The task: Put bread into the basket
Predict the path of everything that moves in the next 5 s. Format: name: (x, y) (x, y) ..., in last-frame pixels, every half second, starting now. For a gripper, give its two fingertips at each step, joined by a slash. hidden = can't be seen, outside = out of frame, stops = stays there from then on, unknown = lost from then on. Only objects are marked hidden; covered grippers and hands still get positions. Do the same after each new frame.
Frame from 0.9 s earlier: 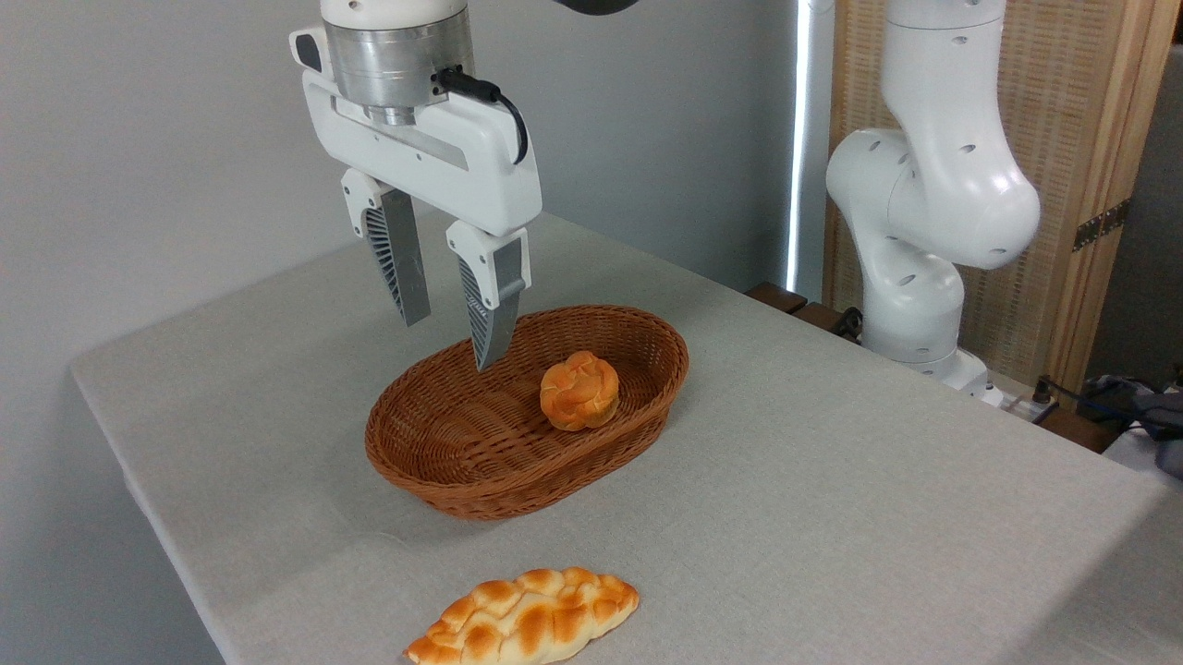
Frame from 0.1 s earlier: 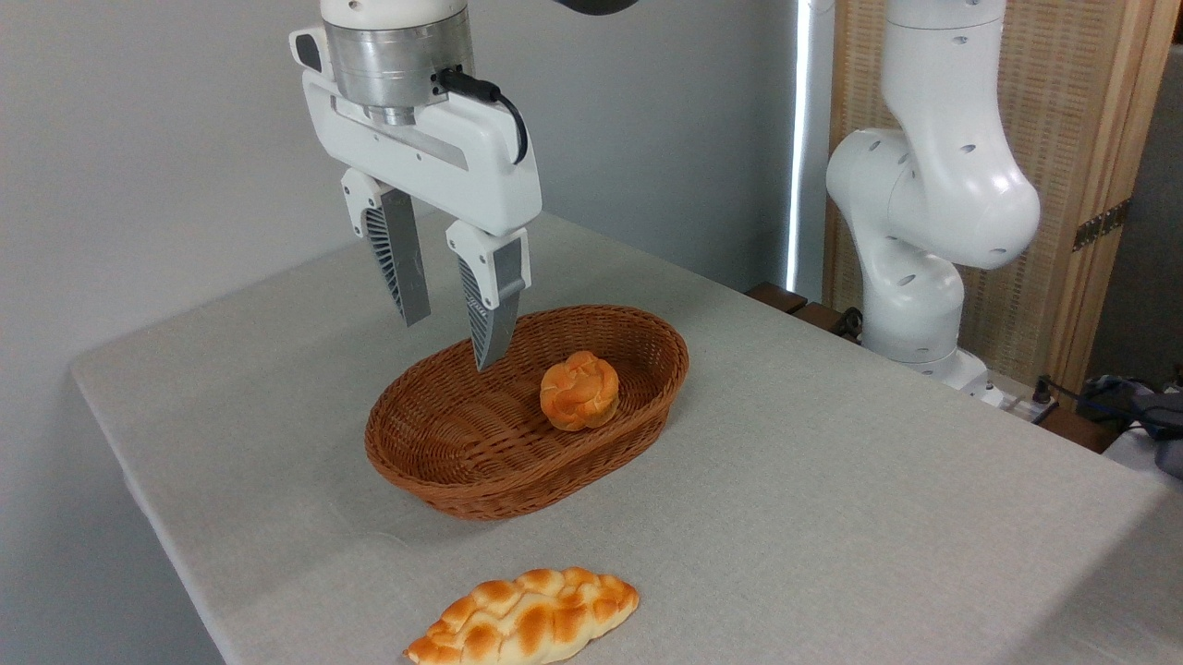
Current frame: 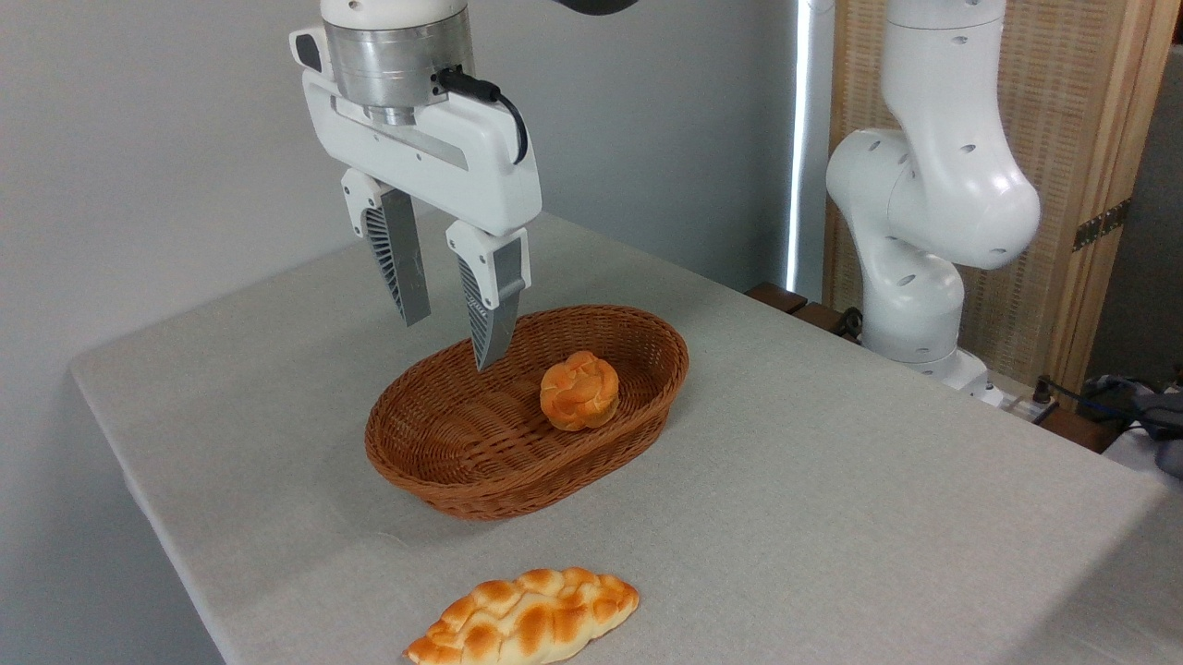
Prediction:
robot gripper: (416, 321)/(488, 366) (407, 330)/(484, 374) (398, 373)/(491, 414) (493, 455)/(581, 498) (533, 516)/(600, 574) (533, 567)/(572, 639) (526, 559)/(560, 630) (521, 573)/(553, 643) (520, 592)/(553, 659) (523, 608)/(550, 659) (519, 609)/(538, 640)

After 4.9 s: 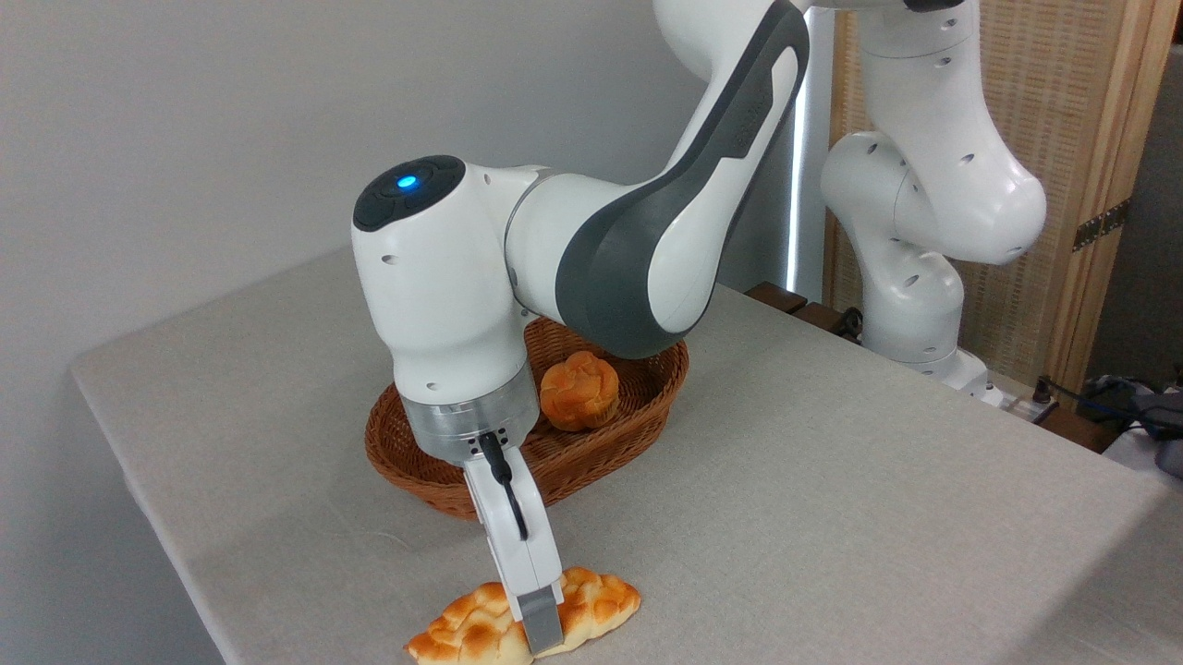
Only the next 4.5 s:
braided golden bread loaf: (523, 619) (480, 576) (450, 523) (473, 430) (480, 381) (483, 393) (478, 399) (489, 435) (499, 458) (499, 458)
robot gripper: (527, 619)/(545, 650) (487, 572)/(510, 600) (459, 516)/(486, 541) (483, 429)/(505, 448) (492, 382)/(508, 398) (490, 388)/(508, 413) (480, 383)/(504, 425) (473, 376)/(500, 431) (437, 361)/(475, 418) (404, 348)/(467, 400)

